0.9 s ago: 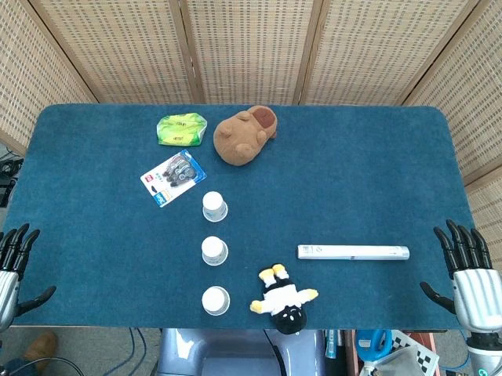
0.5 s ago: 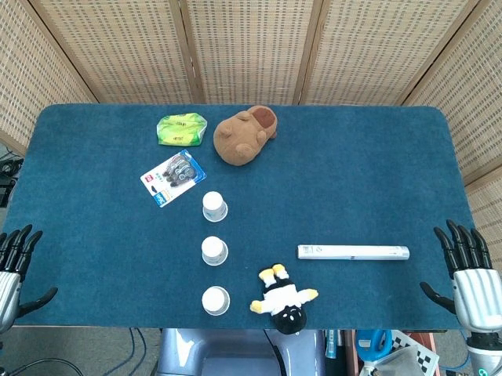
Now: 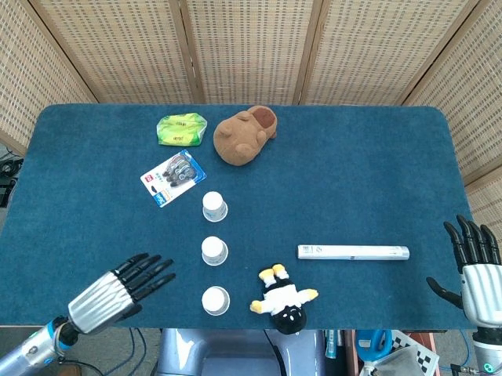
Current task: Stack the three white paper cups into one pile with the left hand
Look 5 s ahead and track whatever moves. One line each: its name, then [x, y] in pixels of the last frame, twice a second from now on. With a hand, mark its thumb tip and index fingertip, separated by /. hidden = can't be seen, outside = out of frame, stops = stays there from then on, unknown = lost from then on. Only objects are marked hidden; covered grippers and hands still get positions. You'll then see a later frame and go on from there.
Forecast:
white paper cup: [216, 301] [216, 301] [216, 301] [219, 298] [223, 279] [206, 244] [207, 244] [210, 246] [214, 249] stops
left robot hand: [141, 307]/[175, 275] [204, 308]/[231, 292] [208, 307]/[233, 295] [213, 304]/[236, 293] [215, 285]/[239, 272] [199, 251]/[224, 235] [200, 250]/[222, 233] [198, 251]/[224, 229] [195, 253]/[230, 225] [195, 234]/[226, 198] [199, 219]/[225, 179]
right robot hand: [428, 278]/[446, 222] [441, 273]/[465, 217] [446, 273]/[472, 216] [448, 273]/[475, 216] [448, 273]/[475, 216] [449, 273]/[475, 216] [449, 273]/[475, 216] [449, 273]/[476, 216] [447, 273]/[475, 216] [448, 272]/[475, 215] [452, 269]/[481, 213]

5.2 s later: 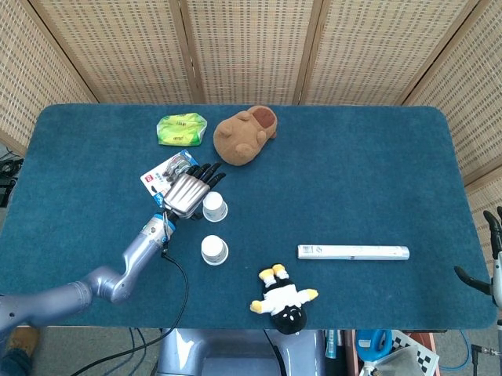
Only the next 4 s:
white paper cup: [215, 207] [215, 207] [216, 211] [208, 224] [205, 242] [215, 245] [214, 249] stops
left robot hand: [202, 215]/[225, 175] [208, 215]/[220, 190] [208, 220]/[221, 194] [198, 234]/[214, 208] [194, 251]/[216, 225] [201, 255]/[231, 223] [199, 256]/[234, 212] [161, 253]/[178, 202] [57, 252]/[34, 196]
right robot hand: [455, 267]/[485, 211] [457, 266]/[487, 210] [454, 267]/[484, 211] [451, 269]/[479, 212] [450, 269]/[477, 212] [452, 269]/[480, 212] [452, 270]/[481, 213] [450, 271]/[477, 214] [442, 273]/[467, 217]

